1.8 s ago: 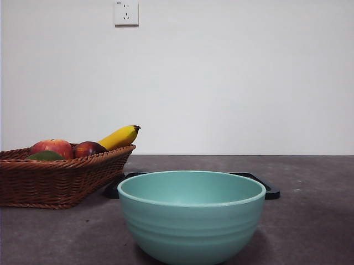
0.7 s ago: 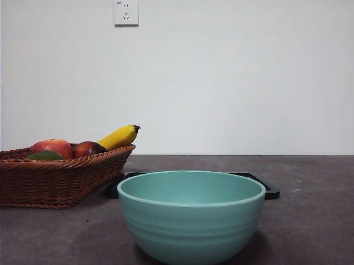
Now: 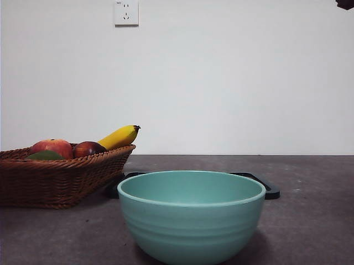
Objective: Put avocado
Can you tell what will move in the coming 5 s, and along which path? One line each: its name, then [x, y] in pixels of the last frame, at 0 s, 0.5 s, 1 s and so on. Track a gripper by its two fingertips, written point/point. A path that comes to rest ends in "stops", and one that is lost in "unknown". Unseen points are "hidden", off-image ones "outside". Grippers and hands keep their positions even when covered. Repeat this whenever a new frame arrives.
green avocado: [44, 166] [44, 166] [44, 166] [44, 166] [44, 166] [44, 166] [42, 166] [36, 167] [47, 122] [82, 60] [139, 97]
left gripper: outside outside outside outside [15, 118]/[60, 110] [27, 157]/[70, 154] [21, 175]/[64, 173] [21, 175]/[56, 173] [30, 123]/[72, 128] [61, 61]/[115, 61] [121, 99]/[177, 98]
right gripper: [336, 2]/[341, 8] [344, 21]/[353, 47] [346, 28]/[353, 68] [346, 29]/[353, 69] [345, 29]/[353, 69] stops

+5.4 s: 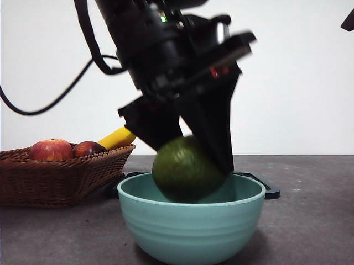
green avocado: [189, 169] [187, 197] [194, 210] [196, 210] [196, 210] [196, 210] [196, 210] [197, 209] [185, 185] [182, 146] [190, 146]
teal bowl: [191, 216] [191, 216] [191, 216] [191, 216] [191, 216] [191, 216] [191, 216] [192, 216] [180, 192] [179, 151] [188, 149]
left gripper: [178, 169]/[230, 173] [183, 196]/[227, 206] [189, 167]/[231, 165] [138, 73]/[172, 58] [61, 43]/[83, 7] [6, 54]/[20, 0] stops
right gripper: [342, 28]/[353, 68] [342, 28]/[353, 68] [342, 28]/[353, 68] [342, 28]/[353, 68] [324, 27]/[344, 69] [287, 53]/[316, 89] [231, 141]/[261, 153] [214, 186]/[236, 184] [211, 168]/[222, 166] [210, 134]/[220, 133] [213, 139]/[220, 138]

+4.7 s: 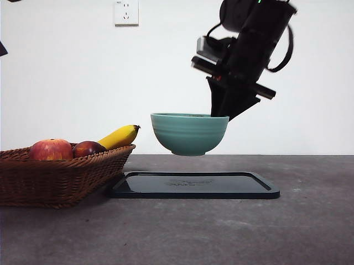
green avocado: [192, 130] [189, 160] [189, 161] [190, 165] stops
teal bowl: [190, 134] [186, 162] [187, 164] [188, 168] stops
left gripper: [7, 54]/[20, 0] [6, 54]/[20, 0] [1, 55]/[16, 1] [3, 54]/[17, 0] [12, 50]/[24, 0] [21, 47]/[30, 0] [22, 44]/[30, 3] [26, 29]/[30, 17] outside outside outside
right gripper: [216, 123]/[224, 122] [211, 152]/[217, 151] [210, 152]/[218, 151] [213, 116]/[227, 120] [237, 19]/[254, 31] [271, 31]/[288, 51] [276, 30]/[290, 48] [280, 35]/[287, 43] stops

